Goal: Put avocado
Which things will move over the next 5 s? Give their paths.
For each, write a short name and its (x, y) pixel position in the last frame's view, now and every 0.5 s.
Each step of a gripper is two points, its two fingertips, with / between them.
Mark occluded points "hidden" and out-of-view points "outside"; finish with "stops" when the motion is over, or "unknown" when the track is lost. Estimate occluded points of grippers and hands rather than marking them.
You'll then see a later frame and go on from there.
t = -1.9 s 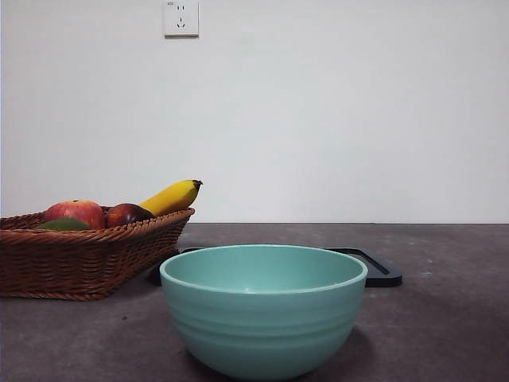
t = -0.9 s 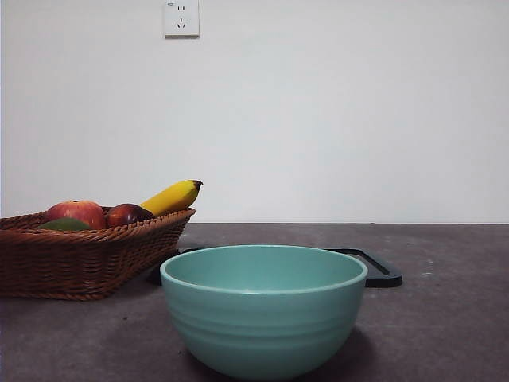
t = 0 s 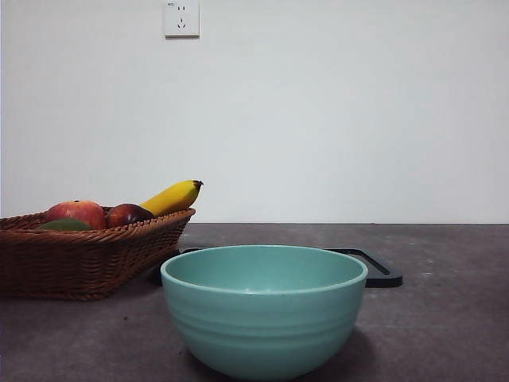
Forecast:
green avocado: (64, 239) (64, 239) (64, 239) (64, 239) (64, 239) (63, 239) (60, 238) (66, 210) (98, 106) (154, 84) (236, 185)
left gripper: outside outside outside (8, 143)/(65, 133) (26, 210)/(89, 201) (35, 245)/(91, 238) (42, 250)/(86, 246) (55, 213)/(96, 215) (77, 110)/(133, 105) (131, 93)/(193, 81) (214, 191)/(279, 186)

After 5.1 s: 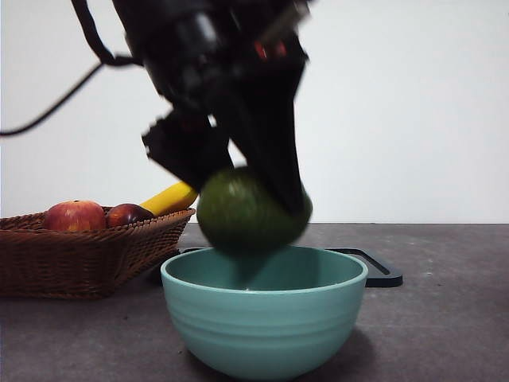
green avocado: (254, 211) (264, 277) (273, 304) (273, 304) (273, 304) (273, 304) (273, 304) (279, 295) (251, 220) hidden (273, 240)
teal bowl: (264, 309) (264, 309) (264, 309) (264, 309) (264, 309) (264, 309) (264, 309) (269, 302) (244, 220) (262, 180) (272, 240)
left gripper: (232, 216)/(297, 213) (242, 284)/(308, 288) (243, 254)/(308, 250) (195, 163)/(247, 139) (77, 78)/(122, 45) (2, 66)/(0, 28) stops
right gripper: outside outside outside outside (428, 21)/(464, 87) (365, 121)/(407, 168) (311, 249)/(353, 255) (317, 282)/(328, 275) (294, 201)/(304, 197) (301, 170)/(308, 169) (305, 233)/(313, 231)

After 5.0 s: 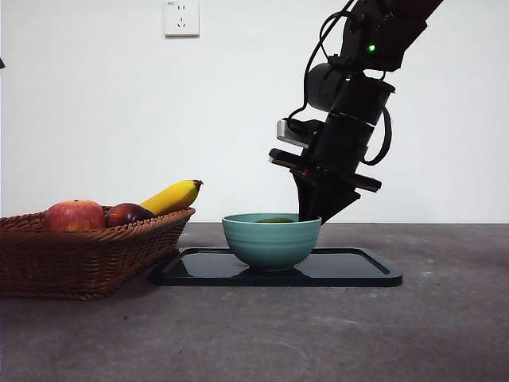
left gripper: (2, 66)/(0, 28) (2, 66)/(0, 28) (5, 66)/(0, 28) (10, 65)/(0, 28) (12, 55)/(7, 26) (18, 31)/(22, 22) (18, 31)/(22, 22) outside outside outside outside
right gripper: (305, 233)/(313, 231) (298, 229)/(320, 233) (327, 62)/(353, 74) (402, 0)/(424, 21) (452, 0)/(471, 22) (460, 1)/(466, 10) stops

